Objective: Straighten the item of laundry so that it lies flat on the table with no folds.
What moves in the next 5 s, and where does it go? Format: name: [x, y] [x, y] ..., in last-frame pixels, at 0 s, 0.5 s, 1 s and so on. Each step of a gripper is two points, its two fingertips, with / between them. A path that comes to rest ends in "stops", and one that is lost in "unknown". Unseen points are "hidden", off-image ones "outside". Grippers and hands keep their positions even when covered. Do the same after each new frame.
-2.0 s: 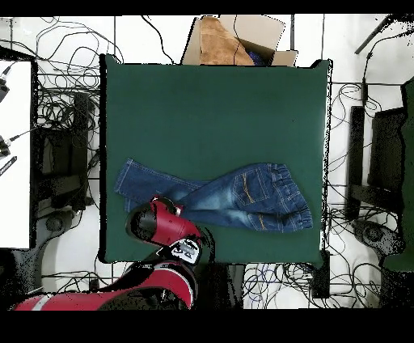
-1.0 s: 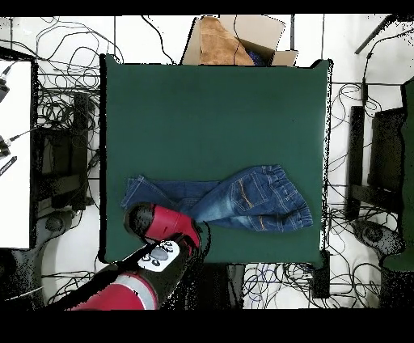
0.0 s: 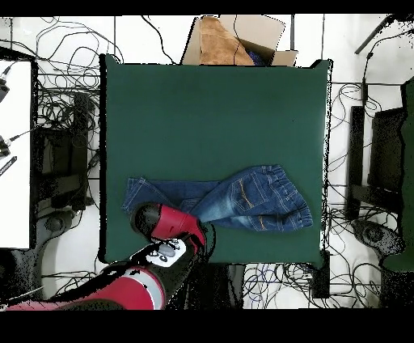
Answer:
gripper: [179, 228]/[188, 232] [185, 229]/[185, 229] [188, 225]/[188, 225] [187, 226]/[187, 226] [185, 222]/[185, 222] [184, 217]/[184, 217] [181, 212]/[181, 212] [185, 213]/[185, 213] [189, 216]/[189, 216] [191, 212]/[191, 212] [190, 213]/[191, 213]

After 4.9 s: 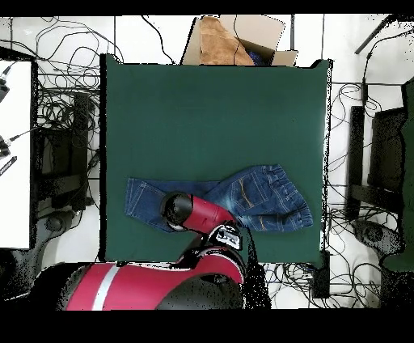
gripper: [190, 213]/[191, 213] [187, 213]/[197, 217] [184, 216]/[194, 220] [180, 217]/[190, 220] [179, 217]/[189, 221] [173, 212]/[183, 216] [169, 211]/[179, 214] [167, 220]/[178, 223] [170, 223]/[180, 225] [171, 223]/[181, 226] [172, 218]/[182, 222]

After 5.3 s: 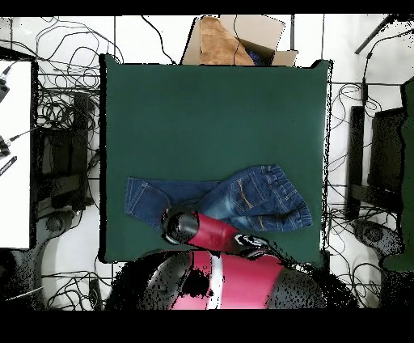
gripper: [172, 218]/[181, 222] [169, 217]/[179, 221] [167, 217]/[177, 220] [167, 217]/[178, 219] [168, 217]/[178, 219] [168, 217]/[177, 218] [173, 217]/[173, 217] [173, 217]/[173, 217] [173, 217]/[173, 217] [174, 217]/[174, 217] [175, 211]/[175, 211]

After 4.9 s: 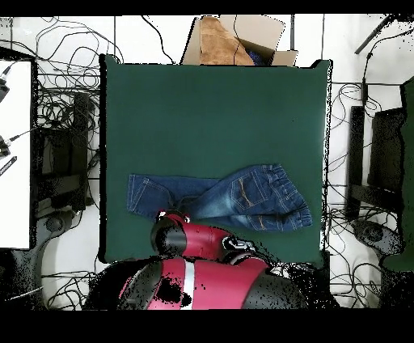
blue denim jeans: [226, 199] [228, 194] [229, 191] [230, 189] [231, 187] [230, 183] [226, 178] [225, 176] [226, 177] [228, 179] [228, 181]
gripper: [174, 213]/[174, 213] [178, 202]/[178, 202] [183, 189]/[183, 189] [190, 175]/[190, 175] [196, 165]/[196, 165] [195, 150]/[195, 150] [180, 134]/[180, 134] [180, 132]/[180, 132] [187, 133]/[187, 133] [199, 151]/[199, 151] [206, 166]/[206, 166]

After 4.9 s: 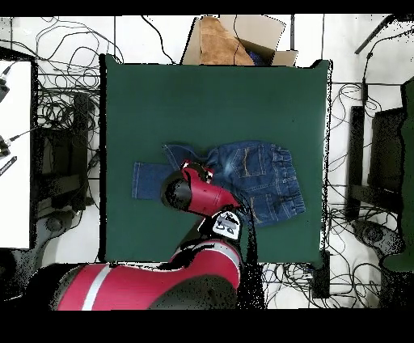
gripper: [205, 165]/[205, 165] [206, 165]/[207, 165] [204, 164]/[214, 166] [204, 164]/[215, 166] [208, 160]/[219, 163] [210, 148]/[220, 152] [203, 143]/[213, 147] [192, 145]/[203, 149] [192, 143]/[202, 146] [190, 145]/[200, 149] [184, 147]/[194, 150]

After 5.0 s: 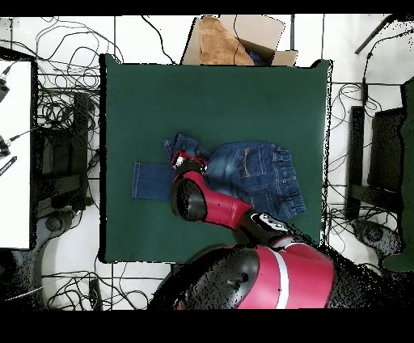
gripper: [185, 146]/[195, 150] [180, 148]/[190, 151] [172, 151]/[182, 155] [172, 151]/[182, 154] [172, 149]/[182, 153] [176, 143]/[186, 147] [174, 153]/[184, 157] [180, 182]/[191, 186] [203, 179]/[213, 183] [221, 177]/[232, 181] [225, 180]/[236, 183]

